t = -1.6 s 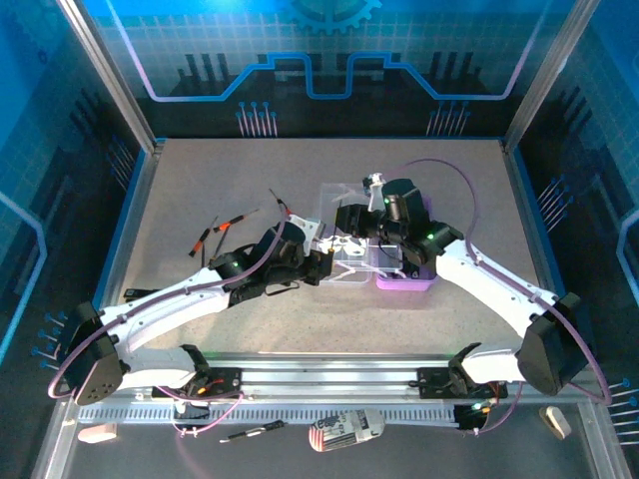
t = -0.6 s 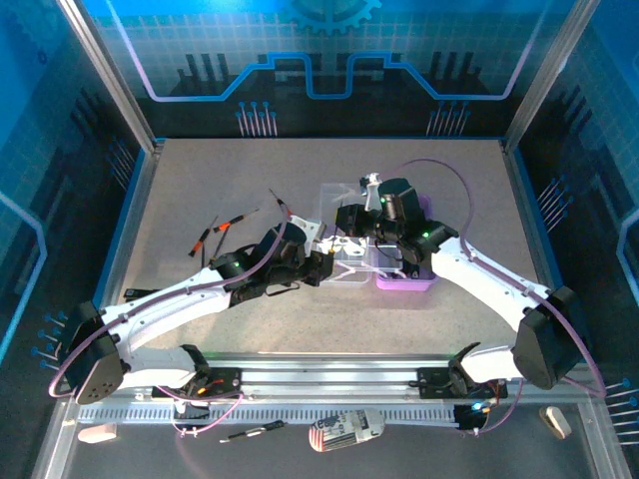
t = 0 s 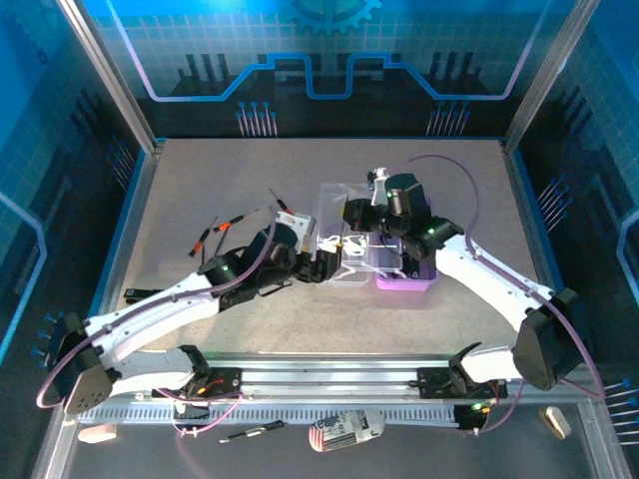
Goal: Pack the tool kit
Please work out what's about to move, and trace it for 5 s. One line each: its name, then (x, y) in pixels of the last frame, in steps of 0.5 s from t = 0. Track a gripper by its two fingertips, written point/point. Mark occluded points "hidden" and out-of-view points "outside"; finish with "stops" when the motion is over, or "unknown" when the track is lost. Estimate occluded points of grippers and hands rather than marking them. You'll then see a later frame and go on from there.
yellow and black handled file: (341, 233) (360, 232) (378, 231) (372, 235) stops
robot's left gripper: (306, 249)/(334, 257) (247, 248)/(284, 243) (242, 254)/(278, 246) (243, 255)/(279, 246) (241, 256)/(277, 247) (202, 265)/(234, 245) (209, 260)/(237, 243) (214, 248)/(241, 233) (213, 244)/(241, 229) (221, 253)/(247, 239) (230, 263)/(242, 258)
robot's right gripper: (343, 209)/(344, 209) (390, 189)/(391, 190) (385, 205)/(386, 205) (377, 213)/(379, 215) (376, 211)/(379, 213) (380, 212)/(388, 214) (380, 232)/(391, 234) stops

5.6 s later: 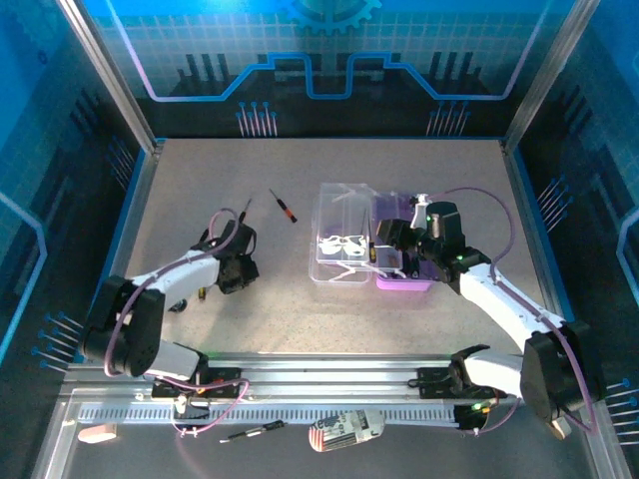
yellow and black handled file: hidden hidden hidden hidden (284, 230) (319, 220) (331, 222) (333, 223) (334, 223) (345, 218) (386, 208)
robot's left gripper: (242, 278)/(247, 276) (247, 292)/(264, 287) (245, 292)/(258, 290) (257, 286)/(261, 285) (280, 259)/(284, 259) (318, 248)/(321, 248) (325, 251)/(329, 252) (325, 252)/(328, 253) (322, 252)/(329, 254) (298, 240)/(327, 247) (238, 238)/(276, 232)
robot's right gripper: (381, 226)/(392, 228) (381, 226)/(392, 228) (381, 226)/(392, 228) (381, 226)/(392, 228) (377, 220)/(389, 222) (348, 211)/(359, 212) (339, 205)/(347, 206) (338, 205)/(342, 206) (336, 204)/(336, 204) (348, 200)/(348, 200) (397, 186)/(398, 187)

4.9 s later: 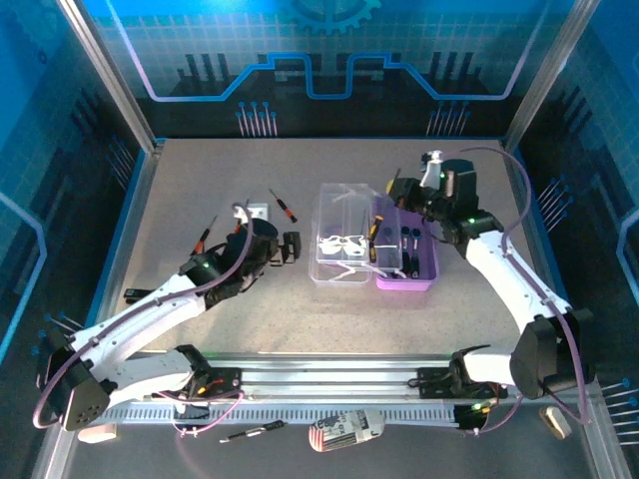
yellow and black handled file: (384, 205) (391, 222) (386, 232) (380, 237) stops
orange and black screwdriver: (203, 237) hidden hidden (203, 237) (203, 237) (196, 235) (187, 231) stops
robot's left gripper: (253, 236)/(291, 236) (217, 251)/(251, 235) (219, 252)/(252, 236) (217, 254)/(249, 237) (195, 283)/(222, 257) (199, 292)/(223, 266) (205, 287)/(228, 267) (202, 283)/(220, 269) (205, 286)/(218, 276) (207, 285)/(214, 281) (215, 284)/(219, 282)
robot's right gripper: (390, 186)/(390, 186) (394, 204)/(394, 204) (383, 216)/(384, 216) (381, 216)/(384, 217) (382, 205)/(389, 207) stops

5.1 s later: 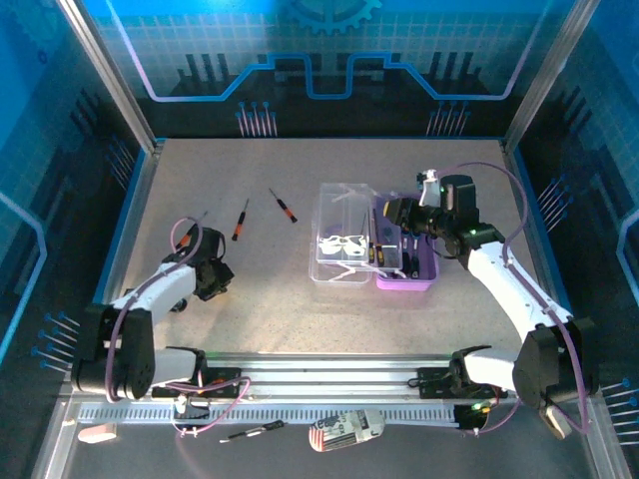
yellow and black handled file: hidden hidden hidden (305, 226) (328, 227) (331, 224) (343, 220) (385, 214) (393, 231) (391, 238) (390, 238)
robot's left gripper: (217, 284)/(221, 281) (225, 284)/(229, 281) (259, 254)/(263, 253) (310, 245)/(313, 245) (324, 250)/(327, 250) (328, 248)/(331, 249) (314, 239)/(343, 244) (267, 234)/(302, 232) (268, 242)/(302, 237) stops
robot's right gripper: (386, 207)/(393, 209) (385, 208)/(392, 210) (374, 206)/(381, 208) (351, 211)/(362, 212) (335, 210)/(345, 213) (333, 209)/(335, 210) (339, 204)/(340, 205) (389, 197)/(391, 198) (391, 213)/(393, 213) (390, 218)/(392, 219) (389, 220)/(392, 220)

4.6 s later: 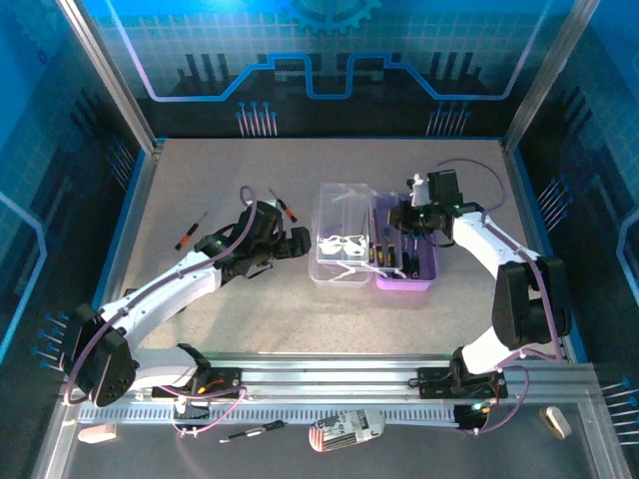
orange and black screwdriver: (190, 232) (190, 232) (190, 232) hidden (190, 232) (191, 231) (193, 231) (194, 231) (200, 229) (233, 220) (265, 212)
robot's left gripper: (268, 243)/(303, 239) (269, 243)/(303, 238) (258, 238)/(292, 231) (217, 228)/(246, 214) (175, 214)/(198, 194) (184, 230)/(205, 211) (192, 236)/(212, 218) (195, 237)/(203, 231) (195, 240)/(199, 238) (207, 234)/(209, 233) (238, 213)/(240, 212)
robot's right gripper: (390, 219)/(392, 219) (390, 220)/(392, 221) (391, 206)/(402, 208) (384, 230)/(395, 231) (386, 228)/(398, 229) (385, 228)/(398, 229) (385, 228)/(397, 230) (384, 228)/(396, 229) (373, 229)/(386, 231) (370, 231)/(383, 232) (367, 234)/(381, 234)

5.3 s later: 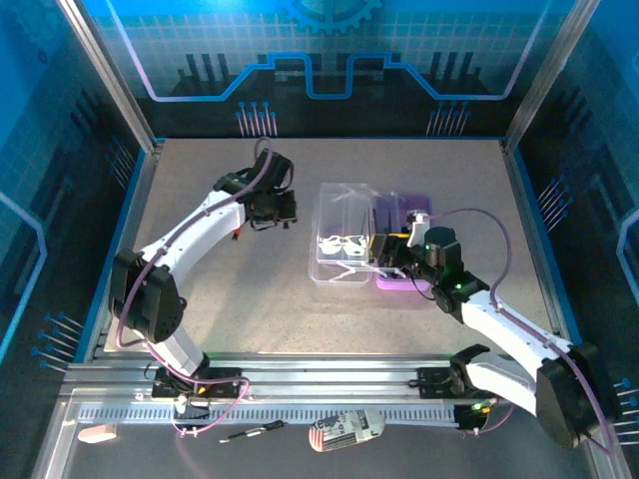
orange and black screwdriver: (285, 207) (326, 219) (359, 230) stops
robot's left gripper: (284, 213)/(287, 212) (350, 221)/(352, 221) (359, 234)/(363, 234) (361, 236)/(366, 236) (358, 240)/(366, 240) (356, 238)/(371, 237) (315, 201)/(340, 200) (223, 206)/(246, 197) (226, 226)/(245, 217) (234, 229)/(247, 224) (242, 229)/(248, 226)
robot's right gripper: (373, 236)/(389, 236) (394, 235)/(411, 238) (397, 233)/(416, 237) (397, 236)/(415, 241) (396, 237)/(415, 241) (396, 237)/(415, 241) (387, 238)/(407, 241) stops

